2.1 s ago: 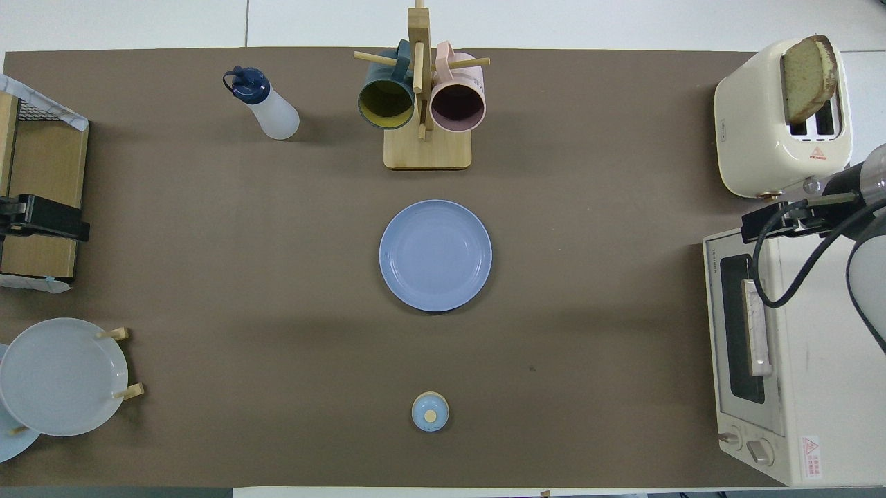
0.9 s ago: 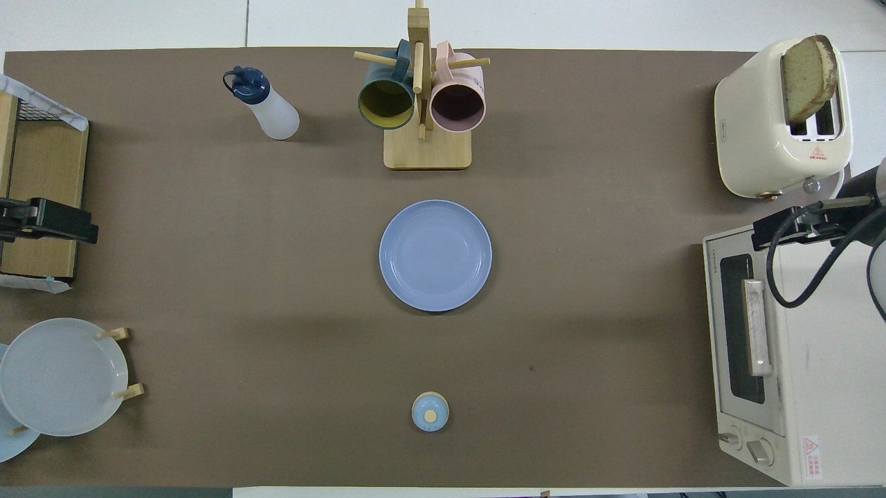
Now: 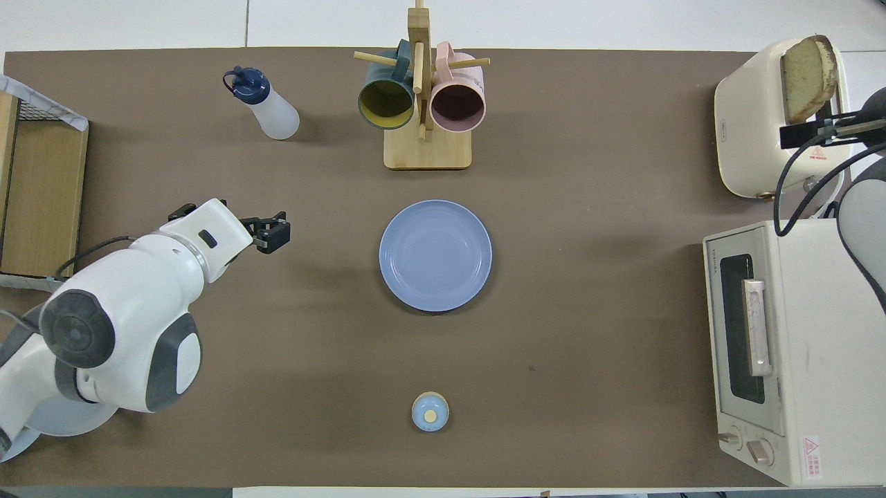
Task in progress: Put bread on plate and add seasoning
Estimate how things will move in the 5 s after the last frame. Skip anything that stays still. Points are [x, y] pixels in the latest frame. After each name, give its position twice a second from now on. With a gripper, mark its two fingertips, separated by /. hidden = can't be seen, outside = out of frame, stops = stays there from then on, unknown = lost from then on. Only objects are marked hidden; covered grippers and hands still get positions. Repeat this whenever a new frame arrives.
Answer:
slice of bread: [808, 82] [808, 82] [808, 82] [808, 82] [808, 82] [777, 96] [735, 116] [627, 160] [473, 237] [423, 256] [413, 258]
robot's left gripper: [278, 213]/[222, 203] [302, 198]/[253, 191] [302, 176]/[253, 173] [305, 157]/[256, 156] [301, 126]/[251, 127] [294, 118]/[244, 119] [298, 116]/[248, 118] [288, 109]/[238, 111] [291, 110]/[241, 112] [292, 110]/[244, 114] [286, 106]/[252, 110]
robot's right gripper: [861, 125]/[787, 136] outside/[818, 82] [870, 61]/[803, 66] [858, 61]/[809, 64] [841, 65]/[811, 67] [815, 72]/[809, 73] [756, 89]/[751, 90] [589, 162]/[583, 163] [486, 224]/[481, 224] [427, 243]/[423, 243] [420, 246]/[415, 246]

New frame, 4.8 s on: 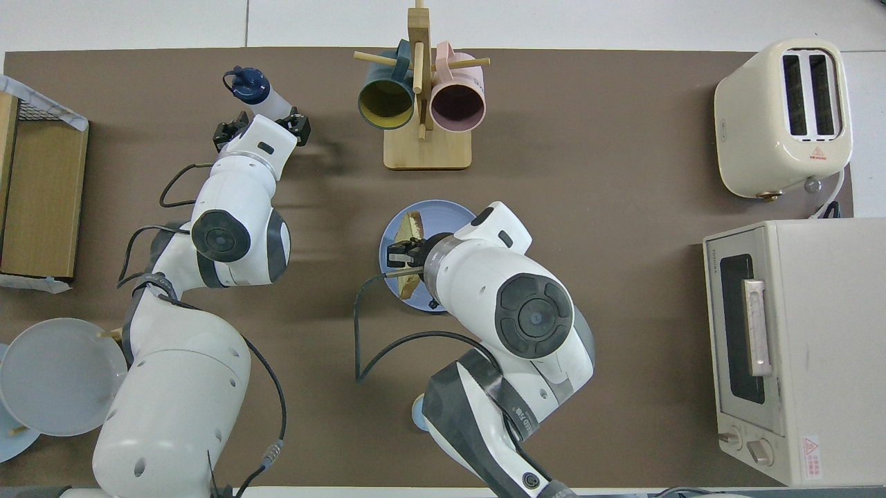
slice of bread: [410, 256] [416, 260] [432, 260] [443, 262] [448, 260] [452, 258] [453, 257] [453, 257] hidden hidden hidden
squeeze bottle with blue cap: [266, 105] [264, 104] [265, 97] [256, 108] [239, 150] [243, 216] [256, 270] [269, 301] [276, 316] [279, 317] [283, 314]
robot's left gripper: [292, 109]/[245, 113] [281, 105]/[254, 108] [280, 97]/[257, 99] [266, 115]/[240, 107] [232, 195]/[216, 171] [224, 250]/[217, 222] [257, 291]/[254, 263] [256, 320]/[255, 291] [268, 334]/[267, 305] [274, 330]/[272, 301] [277, 326]/[274, 297]
robot's right gripper: [418, 243]/[414, 243] [426, 252]/[422, 252] [457, 252]/[453, 252] [470, 255]/[467, 255] [493, 249]/[476, 247] [519, 249]/[468, 243] [498, 247]/[441, 239] [448, 260]/[396, 245] [356, 283]/[318, 275] [346, 286]/[317, 281] [346, 283]/[320, 278]

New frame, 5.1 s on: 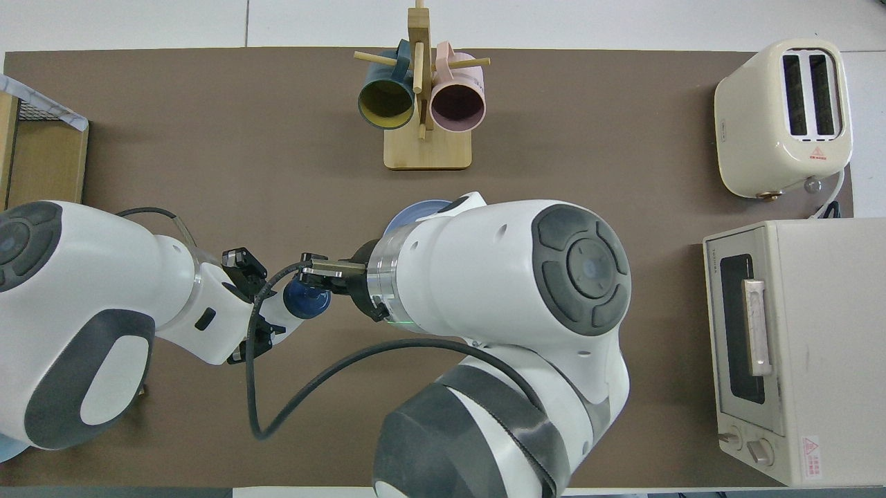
squeeze bottle with blue cap: [284, 313] [284, 311] [284, 310] [284, 310] [284, 309] [286, 304] [290, 304] [292, 303] [301, 296] [306, 289] [318, 265]
robot's left gripper: [277, 326]/[274, 297] [277, 324]/[275, 295] [278, 323]/[275, 294] [278, 323]/[275, 294] [278, 323]/[275, 294] [283, 319]/[279, 290] [285, 319]/[280, 290] [286, 320]/[282, 291] [295, 317]/[289, 289] [301, 306]/[293, 278] [303, 282]/[293, 254]
robot's right gripper: [345, 282]/[320, 278] [334, 288]/[310, 284] [336, 285]/[314, 281] [332, 281]/[320, 279] [328, 277]/[325, 276] [331, 263]/[328, 262] [335, 252]/[332, 251] [400, 235]/[360, 221] [589, 200]/[527, 191] [768, 227]/[694, 218] [802, 239]/[728, 235]

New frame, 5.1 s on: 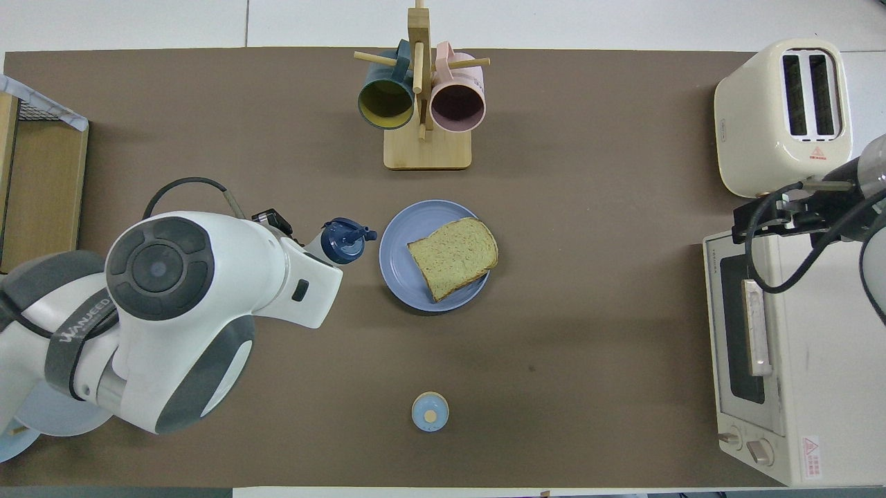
squeeze bottle with blue cap: [321, 259] [339, 247] [347, 246] [352, 242] [337, 240] [320, 239] [319, 238] [330, 238] [337, 241] [348, 248] [331, 231]
robot's left gripper: [307, 276]/[297, 249] [326, 263]/[316, 236] [339, 262]/[332, 238] [337, 254]/[335, 230] [312, 251]/[311, 227] [297, 252]/[297, 227] [306, 243]/[308, 219] [309, 249]/[314, 226] [338, 265]/[344, 242] [324, 254]/[329, 231] [328, 247]/[333, 224]
robot's right gripper: [810, 239]/[737, 235] [825, 237]/[752, 236] stops

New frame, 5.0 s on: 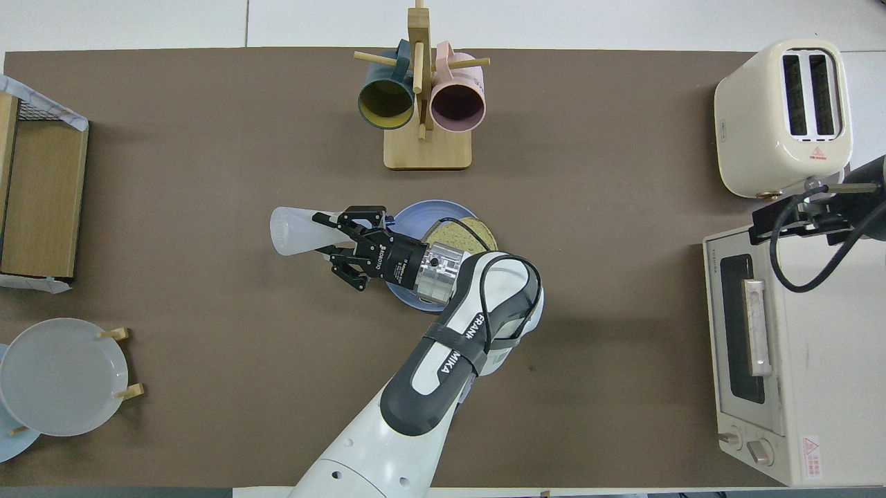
squeeze bottle with blue cap: [330, 230] [357, 245] [339, 228] [337, 211] [323, 160] [298, 125] [265, 100] [274, 108] [271, 118] stops
robot's left gripper: [324, 245]/[329, 222] [340, 256]/[346, 233] [319, 240]/[322, 217] [316, 228]/[307, 204] [292, 192]/[269, 171] [301, 147]/[274, 135] [280, 116]/[252, 112] [303, 123]/[280, 121] [287, 122]/[263, 120] [287, 124]/[264, 122] [293, 128]/[255, 123]

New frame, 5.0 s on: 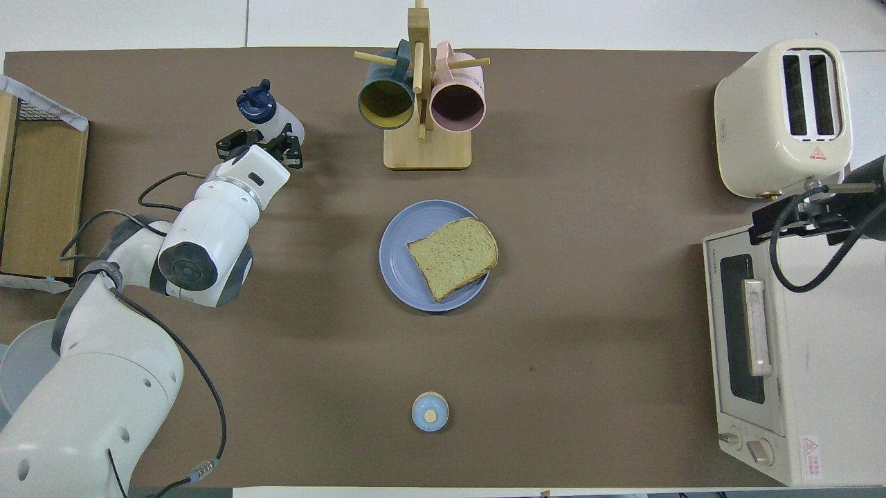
robot's left gripper: [292, 127]/[257, 123] [297, 135]/[248, 129] [294, 167]/[245, 162] [340, 221]/[287, 211] [305, 217]/[238, 206] [215, 254]/[138, 239] [124, 280]/[44, 275] [95, 293]/[13, 285] [61, 289]/outside [51, 277]/outside [51, 248]/outside

